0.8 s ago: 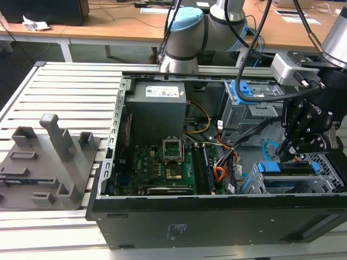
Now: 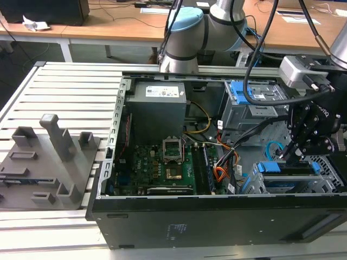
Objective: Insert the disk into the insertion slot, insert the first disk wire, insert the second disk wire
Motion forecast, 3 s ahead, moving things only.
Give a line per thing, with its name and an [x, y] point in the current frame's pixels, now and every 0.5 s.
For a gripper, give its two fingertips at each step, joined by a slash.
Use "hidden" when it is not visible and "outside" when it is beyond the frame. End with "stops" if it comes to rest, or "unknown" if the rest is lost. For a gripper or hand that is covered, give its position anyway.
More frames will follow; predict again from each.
gripper: [291, 155]/[292, 157] [293, 157]/[294, 160] [294, 160]/[295, 162] [293, 160]/[295, 163] [293, 158]/[296, 164] [300, 147]/[303, 152] [304, 144]/[305, 145]

